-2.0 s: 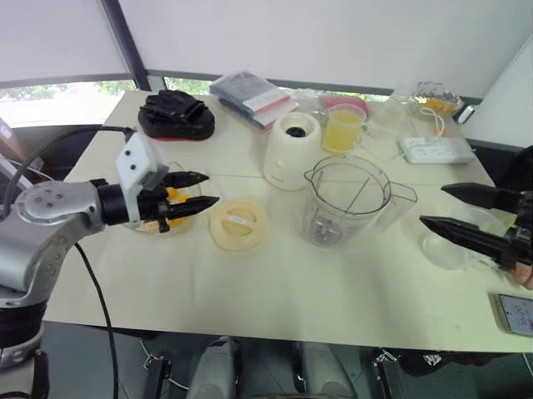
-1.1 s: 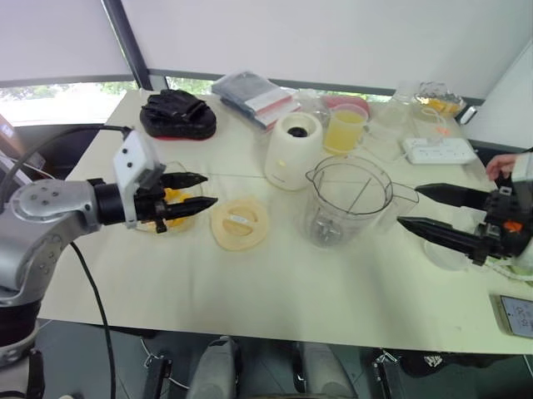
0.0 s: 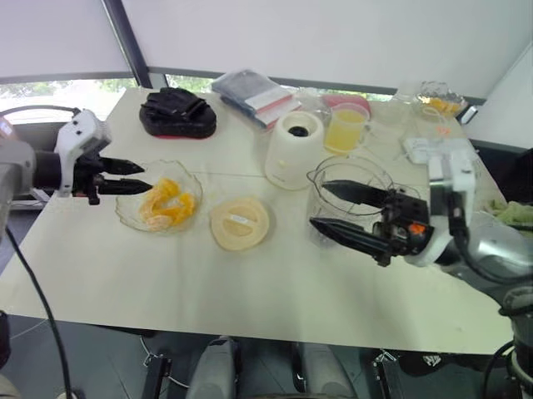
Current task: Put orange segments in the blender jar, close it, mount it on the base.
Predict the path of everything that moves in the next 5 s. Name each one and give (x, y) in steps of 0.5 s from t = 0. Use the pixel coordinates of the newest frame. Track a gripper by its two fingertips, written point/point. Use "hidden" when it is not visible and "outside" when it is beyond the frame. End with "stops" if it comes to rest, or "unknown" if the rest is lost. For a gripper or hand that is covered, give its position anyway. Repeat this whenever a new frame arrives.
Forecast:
orange segment: (183, 205) (183, 205) (183, 205) (183, 205) (183, 205) (183, 204) (182, 201) (183, 199) (178, 195) (184, 198) (184, 196)
left gripper: (145, 170)/(153, 187) (169, 200)/(175, 212) (171, 201)/(181, 216) (170, 190)/(187, 210) (175, 193)/(194, 209) (177, 195)/(196, 207) (178, 197)/(193, 204) (180, 197)/(188, 201) (182, 194)/(183, 196) (183, 200)/(187, 203) (183, 196)/(186, 198)
right gripper: (321, 185)/(309, 219) (315, 194)/(300, 228) (324, 195)/(306, 228) (327, 194)/(308, 227) (328, 190)/(309, 222) stops

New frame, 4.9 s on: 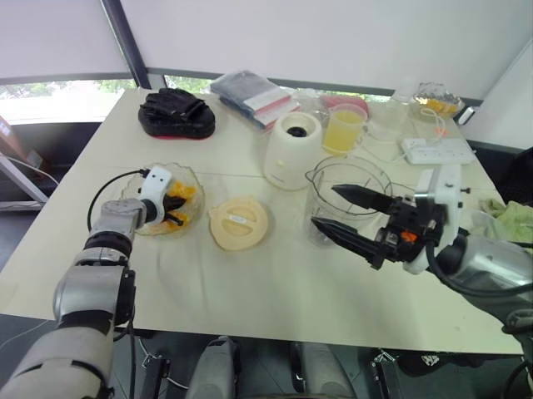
orange segment: (185, 198) (181, 190) (188, 203) (189, 207) (188, 205) (186, 198) (183, 190) (191, 162) (225, 123) (259, 85) (341, 105)
left gripper: (183, 199)/(187, 201) (183, 185)/(185, 187) (185, 192)/(186, 194) (182, 194)/(192, 198) (182, 199)/(195, 204) (183, 197)/(193, 201) (186, 193)/(190, 196) (196, 167)/(197, 170) (230, 128)/(233, 131) (265, 89)/(268, 93) (344, 111)/(346, 115)
right gripper: (331, 187)/(311, 219) (328, 189)/(309, 220) (327, 187)/(308, 219) (324, 186)/(305, 218) (325, 190)/(305, 221) (325, 191)/(306, 222) (325, 191)/(306, 222) (328, 189)/(308, 220) (336, 187)/(315, 218) (343, 185)/(322, 215) (378, 196)/(349, 221)

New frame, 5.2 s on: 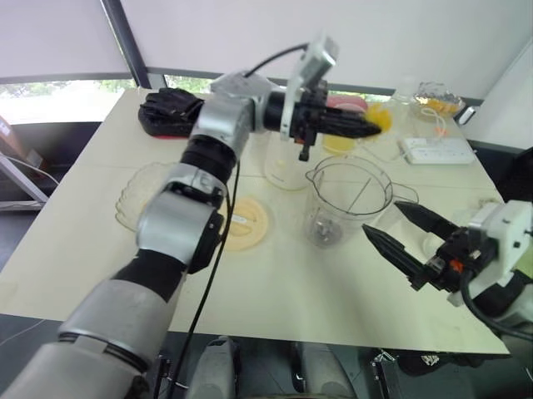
orange segment: (378, 119) (366, 180) (331, 237) (332, 237) (336, 238) (334, 238) stops
left gripper: (380, 126)/(381, 131) (364, 180)/(368, 190) (350, 163)/(350, 195) (312, 136)/(317, 172) (300, 195)/(307, 229) (306, 204)/(315, 239) (302, 202)/(312, 236) (299, 199)/(309, 233) (297, 198)/(308, 231) (295, 196)/(306, 230) (292, 195)/(303, 229)
right gripper: (394, 202)/(362, 224) (406, 208)/(372, 229) (413, 212)/(378, 231) (450, 228)/(409, 240) (523, 246)/(478, 242) (531, 265)/(506, 259) (531, 259)/(501, 257) (530, 253)/(496, 256) (526, 248)/(496, 252) (507, 243)/(497, 247) (502, 240)/(496, 243)

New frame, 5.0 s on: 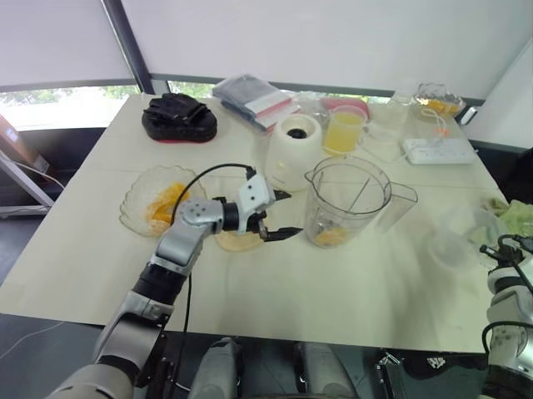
translucent plastic pitcher: (471, 237) (500, 191) (506, 126) (475, 125) (442, 135) (431, 140) (425, 140) (483, 133) (478, 215) (479, 222) (476, 232)
left gripper: (292, 195)/(303, 229) (296, 189)/(309, 221) (296, 175)/(311, 207) (293, 170)/(310, 200) (293, 169)/(310, 199) (295, 169)/(311, 200) (295, 170)/(311, 201) (296, 171)/(312, 203) (293, 174)/(308, 204) (290, 184)/(302, 218) (288, 198)/(296, 234)
right gripper: (502, 240)/(496, 243) (531, 188)/(529, 195) outside (525, 100)/(520, 107) (486, 97)/(482, 105) (471, 98)/(467, 106) (466, 106)/(462, 115) (530, 119)/(525, 126) (508, 223)/(501, 226) (509, 232)/(501, 236) (507, 242)/(500, 246)

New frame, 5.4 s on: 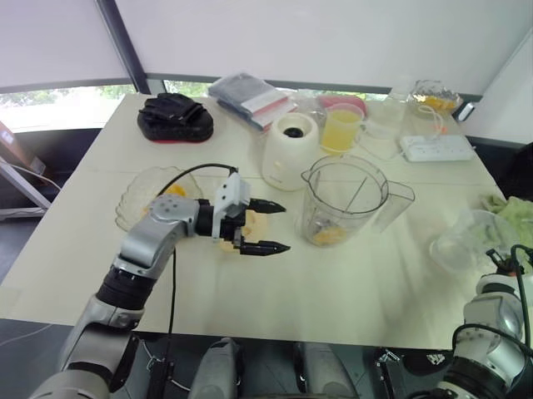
cream blender lid: (238, 224) (238, 224) (238, 224) (238, 224) (238, 224) (238, 224) (239, 224) (240, 225) (242, 225) (249, 199) (256, 173)
left gripper: (286, 209)/(291, 248) (286, 209)/(291, 247) (288, 208)/(293, 246) (281, 200)/(284, 235) (245, 191)/(242, 222) (245, 201)/(240, 227) (245, 208)/(239, 232) (248, 211)/(244, 234) (251, 214)/(248, 234) (256, 189)/(255, 206) (262, 163)/(262, 177)
right gripper: (506, 250)/(499, 254) (522, 255)/(495, 262) (516, 266)/(490, 273) (455, 259)/(436, 259) (362, 229)/(350, 237) (362, 229)/(348, 236) (358, 230)/(345, 237) (360, 230)/(346, 237) (361, 230)/(346, 238) (373, 230)/(350, 238) (386, 230)/(354, 238)

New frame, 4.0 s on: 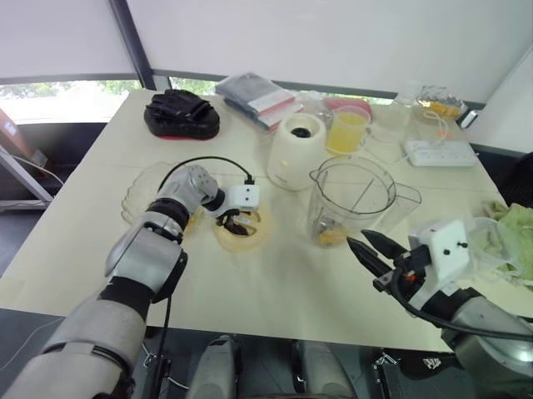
orange segment: (331, 237) (331, 237) (331, 237) (331, 237) (331, 237) (334, 237) (334, 237) (334, 238) (335, 240) (338, 243) (340, 244)
cream blender lid: (242, 225) (249, 199) (256, 173) (283, 156) (340, 146) (355, 165) (361, 172) (354, 188) (354, 193) (357, 196) (357, 196)
left gripper: (251, 214)/(248, 234) (256, 189)/(255, 206) (262, 163)/(262, 177) (290, 145)/(290, 159) (350, 135)/(347, 152) (366, 154)/(362, 170) (371, 160)/(369, 176) (368, 178)/(365, 192) (367, 183)/(364, 196) (369, 186)/(368, 199) (371, 165)/(372, 176)
right gripper: (361, 230)/(346, 238) (373, 230)/(350, 238) (386, 230)/(354, 238) (404, 226)/(360, 233) (416, 227)/(374, 229) (416, 214)/(376, 219) (414, 207)/(385, 209) (400, 207)/(388, 210) (399, 209)/(389, 212) stops

